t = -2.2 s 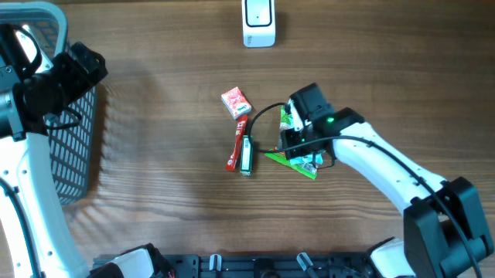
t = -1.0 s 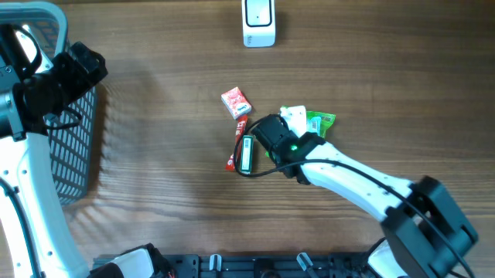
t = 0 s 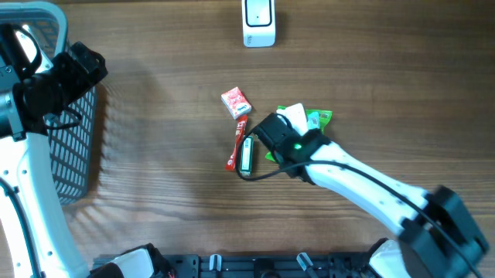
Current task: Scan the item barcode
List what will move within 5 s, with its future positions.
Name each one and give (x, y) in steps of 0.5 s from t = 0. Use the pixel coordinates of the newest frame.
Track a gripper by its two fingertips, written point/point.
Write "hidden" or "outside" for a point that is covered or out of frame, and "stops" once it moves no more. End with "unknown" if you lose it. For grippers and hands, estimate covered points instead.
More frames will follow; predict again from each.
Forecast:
light teal packet: (308, 127) (296, 116) (255, 88) (252, 61) (260, 35) (265, 16) (261, 18) (261, 17) (274, 12) (332, 40) (396, 105)
robot's right gripper: (308, 141)/(309, 141) (302, 137)/(304, 136) (258, 98)/(259, 97) (267, 12)/(268, 12) (252, 4)/(253, 4) (267, 19)/(267, 20) (262, 20)/(262, 21) (264, 19)/(264, 20) outside (335, 28)/(336, 29) (404, 99)/(406, 100)

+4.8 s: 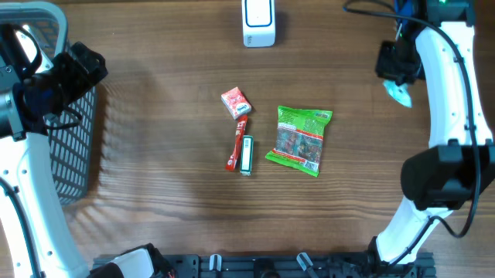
light teal packet: (398, 90) (394, 126) (384, 134) stops
green snack bag: (300, 141) (300, 141) (300, 141) (300, 141) (300, 141) (300, 141) (303, 146) (313, 158) stops
robot's right gripper: (395, 82)/(397, 82) (399, 117)/(409, 119) (389, 104)/(431, 111) (355, 93)/(364, 95) (277, 137)/(290, 134) (264, 110)/(282, 103) (301, 118)/(319, 114) (315, 124)/(339, 122) (302, 125)/(322, 118) (307, 146)/(331, 142) (306, 155)/(335, 152)

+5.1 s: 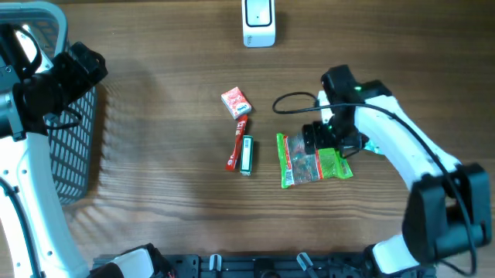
green snack bag: (313, 158) (312, 155) (312, 159) (307, 149) (301, 112) (296, 68) hidden hidden hidden (252, 1) (270, 20)
robot's right gripper: (307, 150)/(340, 147) (309, 156)/(342, 154) (319, 155)/(320, 155) (317, 132)/(318, 132) (307, 128)/(308, 128) (312, 65)/(313, 65) outside outside outside outside outside

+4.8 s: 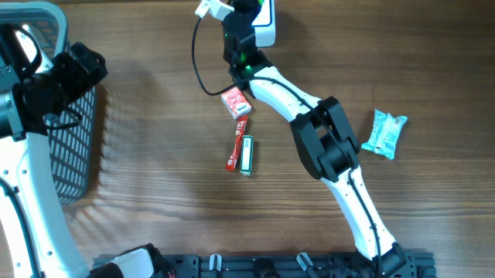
light teal packet: (384, 134) (384, 134) (384, 134) (385, 134) (385, 135) (392, 139) (403, 140) (412, 141) stops
green snack bag: (252, 0) (298, 49) (334, 97) (347, 126) (346, 127) (354, 126) (365, 123) (373, 120) stops
robot's right gripper: outside (285, 10)/(286, 9) (344, 89)/(345, 89) (336, 106)/(370, 102) (313, 99)/(315, 99) (351, 133)/(351, 133) (304, 125)/(318, 123) (237, 151)/(271, 141) (237, 149)/(257, 148) (241, 155)/(253, 155) (249, 145)/(257, 145)

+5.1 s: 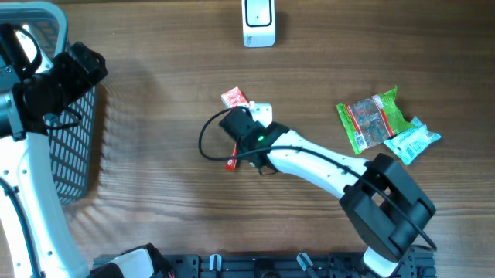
slim green and white box: (251, 149) hidden (295, 131) (295, 127) (293, 126) (289, 127) (286, 127) (283, 126) (285, 125) (292, 124) (296, 126)
robot's right gripper: (253, 142)/(261, 142) (280, 113)/(288, 112) (280, 125)/(303, 117) (289, 119)/(320, 113) (284, 132)/(301, 128) (278, 135)/(292, 130) (274, 126)/(297, 131) (279, 117)/(294, 121) (282, 123)/(293, 127) (295, 113)/(307, 111) (298, 117)/(313, 115)

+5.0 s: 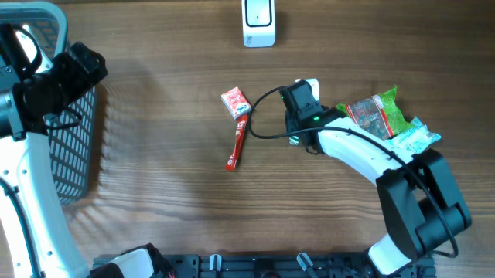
robot's right gripper: (298, 117)/(313, 115) (307, 123)/(323, 124) (295, 126)/(311, 134) (294, 123)/(308, 129) (295, 116)/(306, 117) (296, 117)/(308, 118) (295, 119)/(305, 121) (296, 121)/(308, 122) (296, 120)/(306, 122) (296, 123)/(306, 124) (299, 115)/(307, 113)

